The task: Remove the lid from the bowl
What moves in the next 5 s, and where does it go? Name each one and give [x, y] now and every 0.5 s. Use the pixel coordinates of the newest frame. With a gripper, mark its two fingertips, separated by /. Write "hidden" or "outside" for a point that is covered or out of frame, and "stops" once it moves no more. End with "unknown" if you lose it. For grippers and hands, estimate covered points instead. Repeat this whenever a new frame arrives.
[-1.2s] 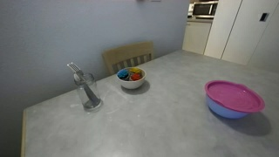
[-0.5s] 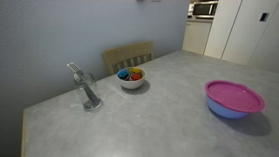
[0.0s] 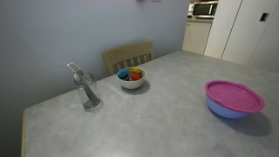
pink plastic lid: [235, 96] [235, 96] [235, 96] [235, 96] [235, 96] [235, 96] [236, 97] [238, 98] [240, 99] [242, 99] [249, 96]
black robot gripper: outside outside outside [251, 71]/[273, 67] [233, 83]/[257, 78] [215, 94]/[240, 89] [207, 100]/[229, 96] [209, 101]/[222, 98] [210, 102]/[216, 101] [213, 101]/[217, 99] [223, 94]/[227, 92]

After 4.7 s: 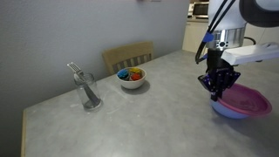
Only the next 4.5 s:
pink plastic lid: [242, 99] [252, 94] [263, 82] [270, 62] [258, 60] [244, 68] [239, 76] [237, 81] [235, 83] [234, 83]
black robot gripper: [214, 100]/[218, 98] [227, 91]/[231, 89] [241, 77]/[245, 76] [251, 59]/[254, 58] [241, 57]/[244, 56] [230, 64]/[232, 63] [225, 74]/[227, 73] [222, 79]/[225, 78] [216, 81]/[222, 79] [213, 81]/[221, 78]

